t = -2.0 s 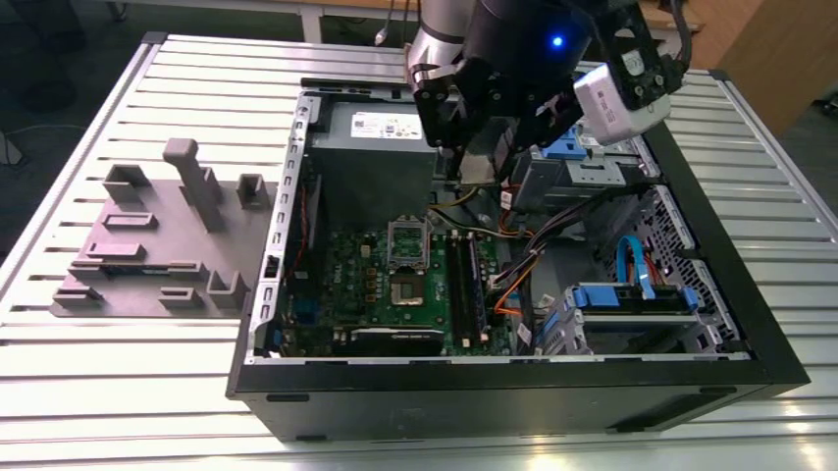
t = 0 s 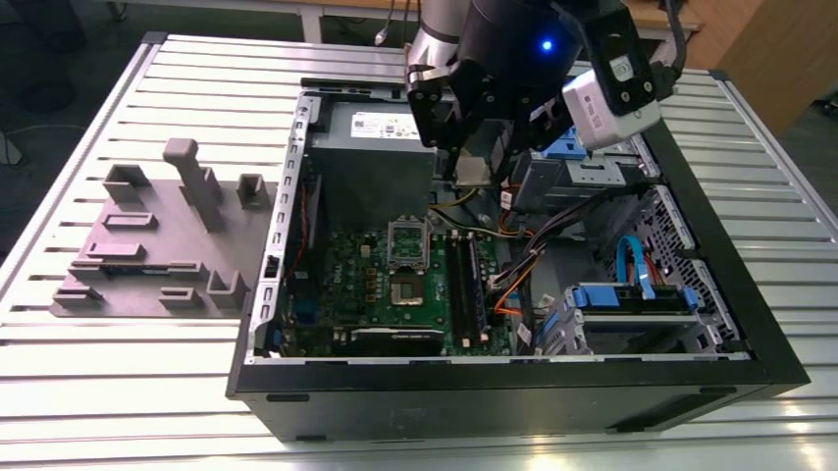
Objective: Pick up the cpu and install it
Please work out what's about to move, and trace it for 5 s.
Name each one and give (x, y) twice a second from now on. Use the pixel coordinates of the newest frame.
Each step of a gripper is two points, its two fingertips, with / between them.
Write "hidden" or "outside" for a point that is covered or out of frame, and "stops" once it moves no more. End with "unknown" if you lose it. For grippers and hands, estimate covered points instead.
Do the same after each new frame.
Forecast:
silver square CPU: (473, 171) (471, 175) (470, 178) (469, 181) (469, 182) (468, 182) (467, 184) (467, 184) (465, 185) (458, 187) (452, 196)
gripper: (492, 175)/(451, 175) (490, 181)/(449, 181) (489, 183)/(449, 183) (489, 185)/(449, 184) (488, 185)/(448, 185) (488, 186)/(448, 186) (488, 188)/(448, 188) (487, 189)/(447, 189) (487, 189)/(447, 189) (473, 193)/(433, 193) (469, 201)/(430, 201)

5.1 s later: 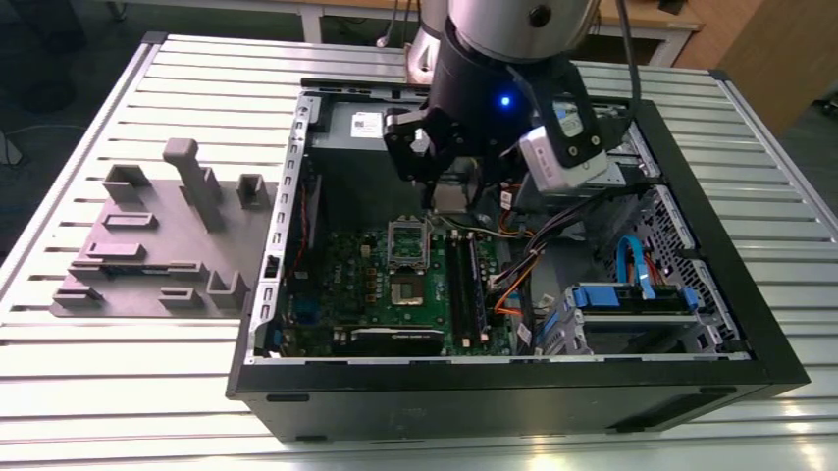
silver square CPU: (450, 198) (445, 207) (442, 215) (441, 221) (440, 228) (429, 234) (426, 239) (424, 245) (424, 245) (424, 248) (423, 252)
gripper: (469, 203)/(430, 203) (465, 213)/(426, 213) (461, 219)/(423, 218) (460, 225)/(422, 224) (458, 233)/(421, 233) (450, 239)/(414, 238) (445, 245)/(409, 244) (445, 250)/(409, 250) stops

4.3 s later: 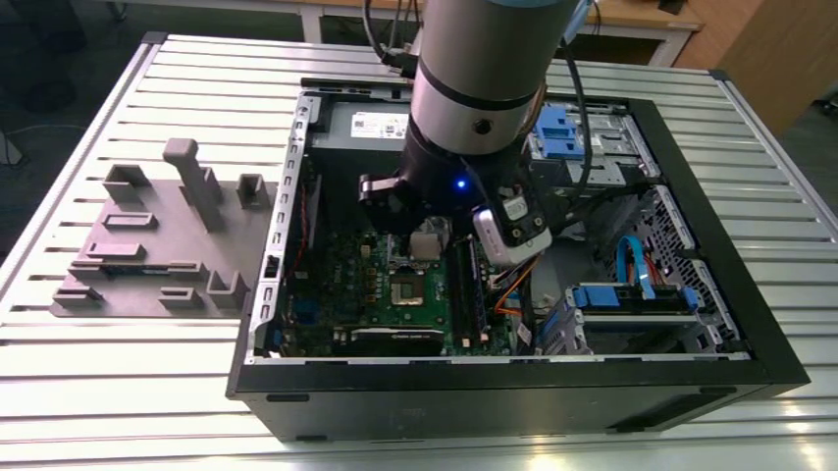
silver square CPU: (424, 246) (423, 250) (423, 255) (422, 259) (421, 263) (420, 268) (418, 273) (415, 278) (413, 281) stops
gripper: (445, 251)/(409, 250) (444, 254)/(408, 254) (443, 259)/(408, 259) (442, 264)/(407, 264) (440, 269)/(406, 268) (439, 273)/(405, 272) (437, 277)/(404, 277) (435, 281)/(402, 281) (433, 285)/(401, 285) stops

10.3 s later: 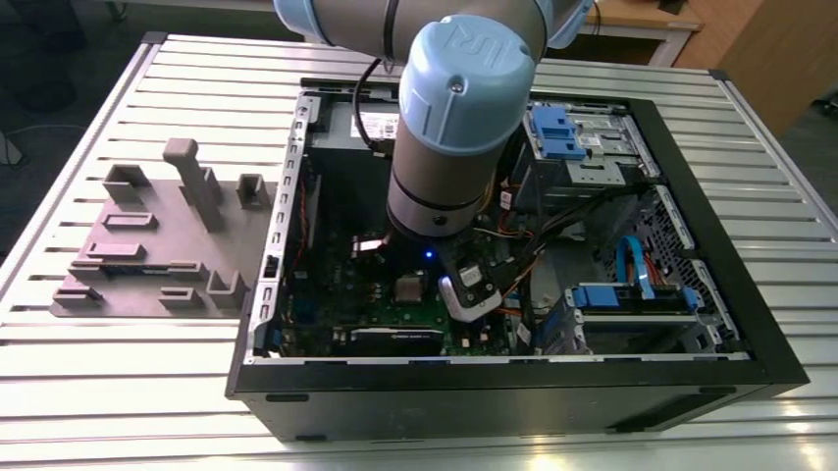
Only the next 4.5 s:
gripper: (426, 292)/(395, 291) (429, 291)/(392, 291) (429, 291)/(392, 291) (429, 290)/(392, 290) (429, 290)/(393, 290) (426, 291)/(396, 290) (426, 292)/(396, 291) (445, 289)/(378, 288) stops

